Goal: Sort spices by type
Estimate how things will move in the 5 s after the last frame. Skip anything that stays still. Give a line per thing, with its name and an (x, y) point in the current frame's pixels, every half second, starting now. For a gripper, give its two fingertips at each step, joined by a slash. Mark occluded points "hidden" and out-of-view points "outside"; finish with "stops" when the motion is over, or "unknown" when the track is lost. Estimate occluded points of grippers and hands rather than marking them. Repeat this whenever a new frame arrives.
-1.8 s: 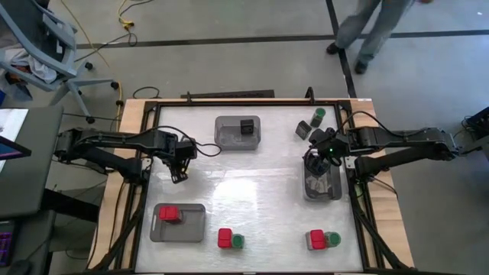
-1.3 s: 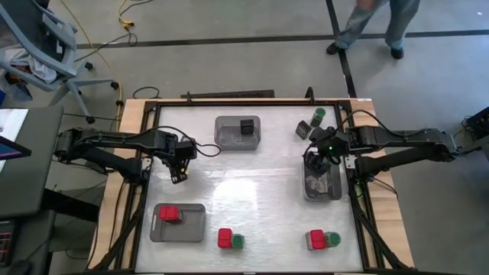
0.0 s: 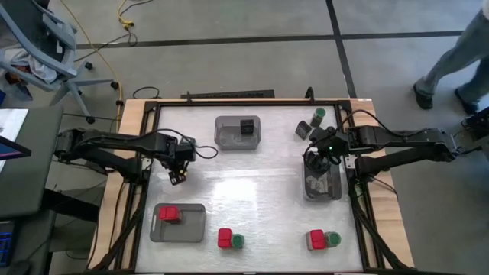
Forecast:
robot's left gripper: (176, 161)/(180, 171) (176, 160)/(179, 171) (177, 162)/(178, 169) (175, 163)/(177, 169) (187, 150)/(190, 156) (208, 140)/(211, 146) (227, 119)/(227, 125) stops

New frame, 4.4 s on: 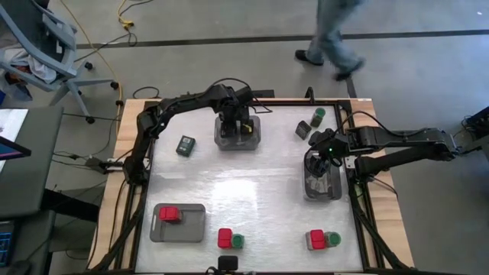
robot's left gripper: (230, 120)/(230, 126) (230, 120)/(230, 126) (230, 120)/(230, 127) (229, 117)/(229, 126) (229, 117)/(230, 126) (223, 129)/(227, 139) (220, 148)/(225, 158) (218, 142)/(227, 157) (215, 143)/(223, 161) (199, 150)/(205, 168) (186, 156)/(189, 173)
robot's right gripper: (304, 161)/(310, 150) (304, 161)/(310, 150) (304, 161)/(310, 150) (304, 161)/(310, 150) (304, 161)/(310, 150) (304, 161)/(310, 150) (304, 161)/(310, 150) (303, 161)/(308, 149) (300, 159)/(308, 149) (288, 167)/(299, 157) (291, 194)/(306, 188)

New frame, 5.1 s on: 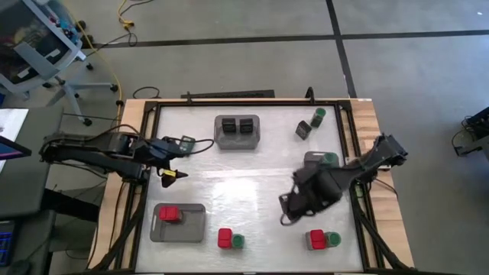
robot's right gripper: (296, 201)/(312, 197) (308, 223)/(324, 222) (309, 235)/(324, 234) (309, 238)/(325, 236) (308, 236)/(323, 233) (305, 235)/(326, 231) (305, 235)/(326, 232) (305, 237)/(326, 233) (305, 238)/(326, 234) stops

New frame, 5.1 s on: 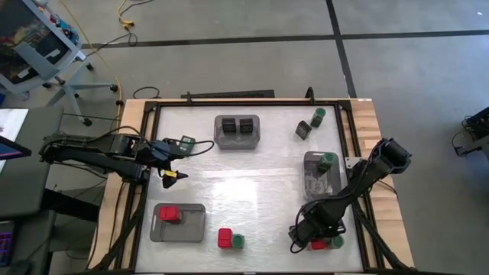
red-lidded spice tin: (316, 240) (316, 240) (304, 222) (283, 185) (269, 175) (261, 176) stops
robot's right gripper: (306, 240)/(325, 237) (310, 242)/(324, 239) (299, 226)/(311, 222) (277, 187)/(288, 182) (266, 169)/(275, 161) (260, 179)/(267, 170) (260, 181)/(268, 170) (258, 184)/(270, 169) (259, 176)/(275, 164) (259, 198)/(277, 189) (273, 208)/(286, 199)

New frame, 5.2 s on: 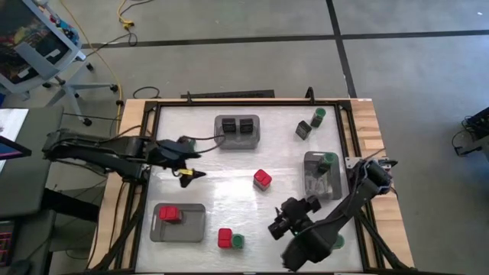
red-lidded spice tin: (262, 180) (262, 180) (262, 180) (262, 180) (262, 180) (262, 180) (261, 178) (250, 180) (227, 190) (203, 200) (194, 207)
robot's left gripper: (202, 157)/(206, 173) (237, 160)/(237, 180) (267, 165)/(260, 183) (269, 171)/(257, 186) (270, 172)/(259, 187) (269, 172)/(259, 185) (266, 173)/(260, 182) (255, 161)/(252, 172) (215, 164)/(215, 176) (194, 188)/(195, 200) (189, 204)/(190, 216)
robot's right gripper: (277, 207)/(289, 198) (298, 199)/(308, 190) (304, 199)/(313, 190) (304, 200)/(313, 191) (302, 198)/(311, 190) stops

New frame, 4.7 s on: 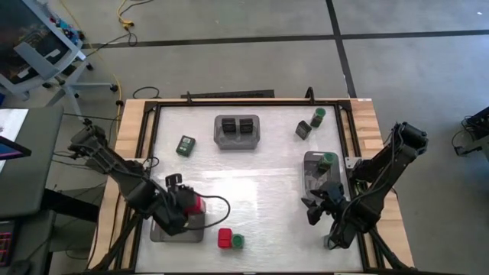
red-lidded spice tin: (194, 204) (194, 209) (194, 212) stops
robot's left gripper: (192, 198)/(193, 210) (189, 207)/(189, 218) (190, 207)/(189, 218) (190, 206)/(189, 218) (190, 206)/(190, 218) (190, 207)/(190, 219) (193, 212)/(192, 225) (192, 219)/(191, 231) (194, 212)/(193, 224) stops

